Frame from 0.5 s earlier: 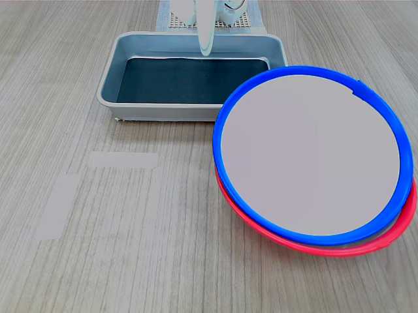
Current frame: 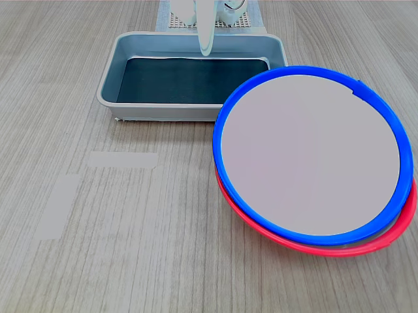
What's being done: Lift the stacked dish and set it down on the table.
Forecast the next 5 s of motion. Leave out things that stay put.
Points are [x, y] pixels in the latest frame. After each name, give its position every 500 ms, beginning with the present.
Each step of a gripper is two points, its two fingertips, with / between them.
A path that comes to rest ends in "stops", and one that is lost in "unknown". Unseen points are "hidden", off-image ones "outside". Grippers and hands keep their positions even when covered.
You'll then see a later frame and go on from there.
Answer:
white dish with blue rim: [313, 155] [313, 155] [313, 155] [313, 155] [313, 155] [315, 154] [327, 144] [300, 112] [136, 109] [99, 164] [111, 173]
white robot gripper: [206, 55]/[204, 50] [208, 54]/[207, 49] [211, 53]/[211, 48] [214, 53]/[214, 48] [247, 59]/[261, 57] [275, 69]/[296, 69] [275, 85]/[286, 81] [247, 57]/[256, 52] [144, 50]/[141, 44] [112, 96]/[109, 92] [126, 108]/[124, 106]

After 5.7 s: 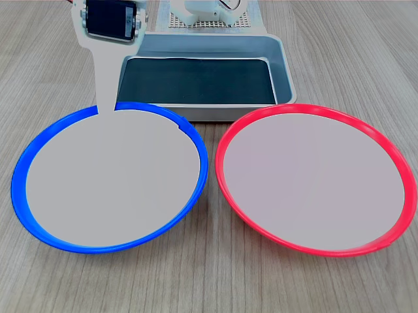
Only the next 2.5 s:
white robot gripper: [109, 117]/[106, 118] outside [206, 52]/[204, 45] [206, 52]/[204, 46] [205, 54]/[204, 48] [205, 55]/[204, 50]

